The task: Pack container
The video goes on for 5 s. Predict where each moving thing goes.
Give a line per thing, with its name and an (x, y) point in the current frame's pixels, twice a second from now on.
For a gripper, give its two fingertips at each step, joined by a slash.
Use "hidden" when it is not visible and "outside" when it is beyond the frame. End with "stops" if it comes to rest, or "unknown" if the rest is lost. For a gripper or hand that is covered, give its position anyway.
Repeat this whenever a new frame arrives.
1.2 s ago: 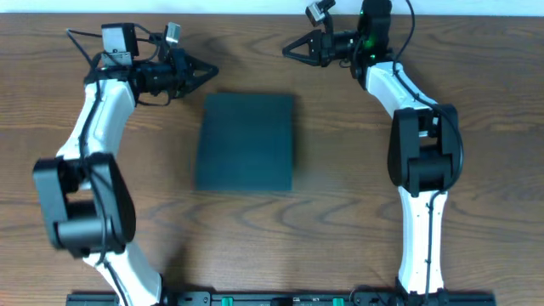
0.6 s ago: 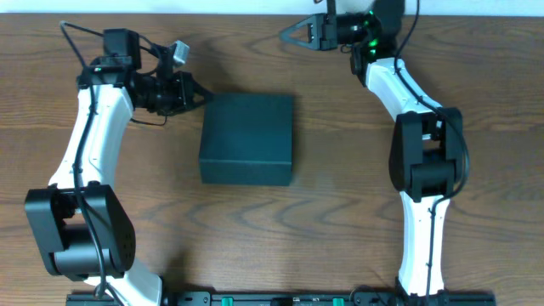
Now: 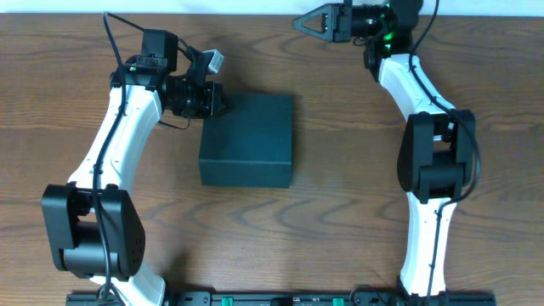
robot's left gripper: (233, 106)/(234, 106) (234, 108)/(235, 108) (238, 110)/(239, 110) (238, 117)/(239, 117) (239, 130)/(240, 130) (241, 134)/(241, 134) (241, 134)/(241, 135) (240, 137)/(241, 137) (205, 82)/(205, 82) (156, 63)/(195, 76) (152, 64)/(192, 76)
robot's right gripper: (294, 23)/(294, 23) outside outside (341, 108)/(341, 108) (289, 185)/(289, 185) (284, 180)/(284, 180) (275, 178)/(275, 178) (267, 171)/(267, 171) (353, 143)/(354, 142) (347, 163)/(392, 159) (349, 179)/(393, 175)

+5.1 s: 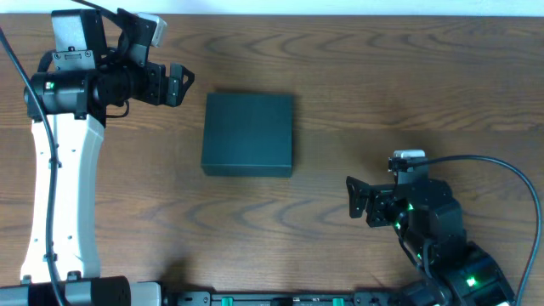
robot's left gripper: (151, 65)/(192, 77) (128, 71)/(174, 82) (106, 116)/(160, 123) (122, 179)/(170, 177) (123, 197)/(165, 188) stops
robot's right gripper: (349, 179)/(393, 175) (349, 179)/(393, 175) (349, 179)/(393, 175) (349, 179)/(393, 175) (349, 179)/(393, 175) (349, 179)/(393, 175) (349, 179)/(393, 175) (350, 179)/(395, 176) (371, 188)/(415, 187) stops

